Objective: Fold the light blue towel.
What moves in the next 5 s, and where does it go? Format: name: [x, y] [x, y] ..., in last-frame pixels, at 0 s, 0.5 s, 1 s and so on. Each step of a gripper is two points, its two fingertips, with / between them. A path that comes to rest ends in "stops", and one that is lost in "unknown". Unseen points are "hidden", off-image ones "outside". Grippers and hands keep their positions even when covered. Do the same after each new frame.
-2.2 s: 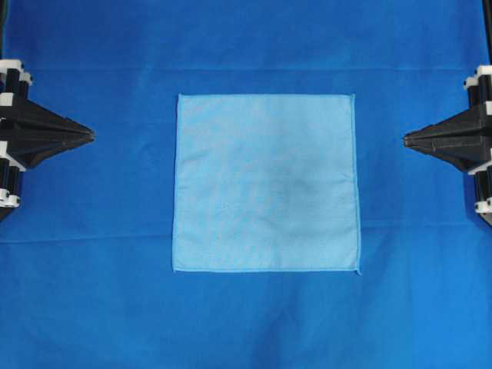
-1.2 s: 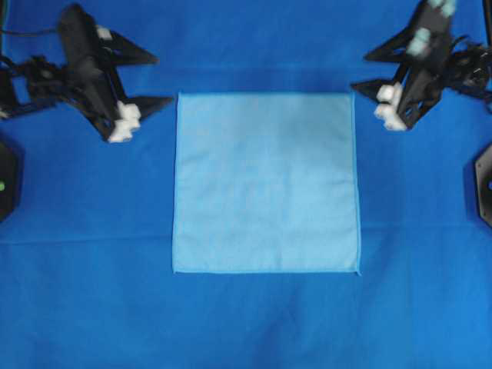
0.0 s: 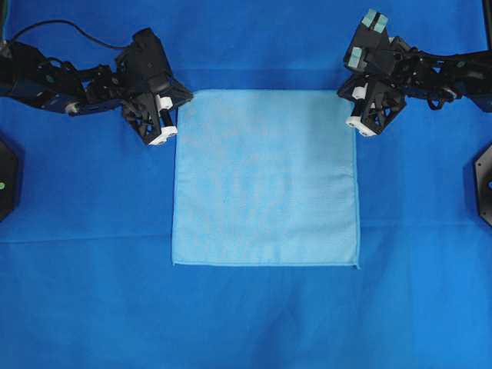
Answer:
light blue towel: [266, 178] [266, 175] [266, 183] [266, 205] [266, 217] [267, 220] [267, 221] [267, 221] [266, 219] [266, 218] [272, 193]
robot's left gripper: [185, 96]/[187, 101] [185, 86]/[187, 92] [192, 106]/[193, 113] [189, 191]/[189, 197] [188, 251]/[187, 257] [193, 250]/[191, 262] [194, 194]/[190, 237] [189, 161]/[190, 201] [179, 162]/[181, 197] [176, 179]/[176, 186] [182, 174]/[183, 180]
robot's right gripper: [339, 95]/[345, 84] [340, 83]/[346, 71] [341, 103]/[346, 91] [341, 185]/[344, 173] [346, 235]/[348, 221] [338, 248]/[342, 214] [333, 223]/[340, 180] [334, 191]/[346, 152] [332, 194]/[344, 156] [336, 182]/[340, 169] [343, 174]/[348, 160]

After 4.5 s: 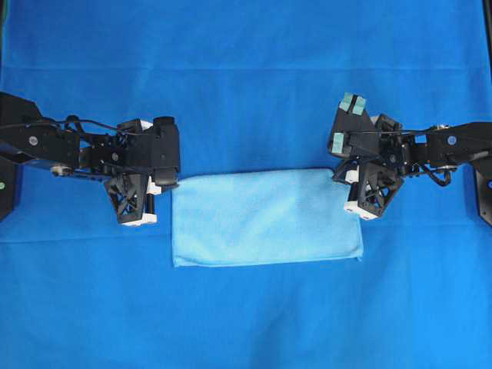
light blue towel: [266, 218] [272, 193] [278, 172] [282, 162] [284, 152] [285, 146] [309, 149] [340, 152] [297, 160] [287, 157] [278, 155]
robot's left gripper: [176, 179]/[176, 186] [182, 174]/[183, 180] [177, 157]/[177, 164] [186, 179]/[185, 187] [247, 237]/[245, 245] [273, 246]/[270, 254] [330, 253]/[327, 262] [357, 252]/[355, 260] [263, 240]/[262, 247] [250, 237]/[249, 245] [258, 206]/[248, 258]
robot's right gripper: [336, 182]/[340, 169] [344, 173]/[348, 160] [362, 149]/[367, 134] [358, 131]/[364, 116] [318, 56]/[326, 41] [279, 39]/[287, 23] [318, 51]/[326, 35] [339, 62]/[346, 47] [272, 73]/[277, 59] [260, 75]/[266, 58] [255, 86]/[269, 44]

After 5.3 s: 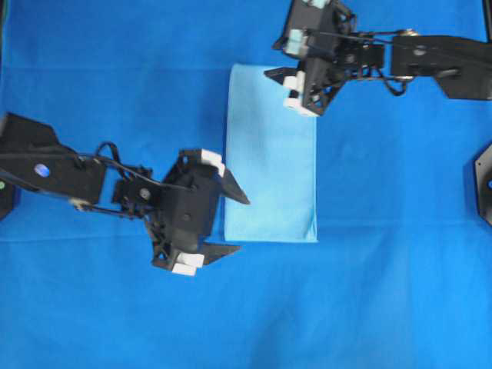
light blue towel: [271, 154] [271, 154] [271, 154] [271, 154] [271, 154] [270, 152] [268, 150] [270, 146] [272, 148] [271, 164] [271, 179]
robot's left gripper: [253, 199]/[240, 254] [201, 134]/[197, 190] [163, 107]/[165, 162] [186, 81]/[194, 134] [225, 42]/[240, 87] [226, 39]/[243, 78] [233, 58]/[235, 64] [235, 55]/[237, 60] [237, 50]/[239, 56] [236, 107]/[237, 114] [228, 198]/[227, 205]
robot's right gripper: [260, 83]/[274, 39] [321, 127]/[332, 81] [359, 142]/[369, 98] [343, 115]/[358, 73] [310, 83]/[329, 47] [298, 82]/[316, 49] [303, 79]/[310, 67] [308, 73]/[315, 61] [309, 60]/[316, 47] [309, 104]/[315, 90] [310, 179]/[315, 164]

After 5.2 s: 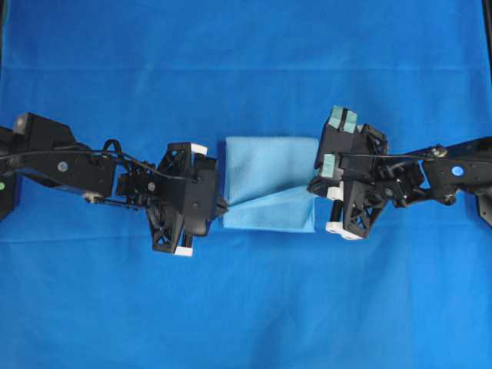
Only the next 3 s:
robot's left gripper: [226, 210]/[225, 217] [232, 212]/[231, 219] [236, 196]/[229, 234] [208, 177]/[199, 223] [122, 135]/[116, 184] [78, 132]/[74, 177] [76, 132]/[73, 176]
robot's right gripper: [311, 193]/[315, 178] [305, 199]/[310, 184] [294, 215]/[306, 172] [310, 207]/[324, 157] [375, 176]/[387, 121] [417, 169]/[425, 120] [414, 161]/[424, 115]

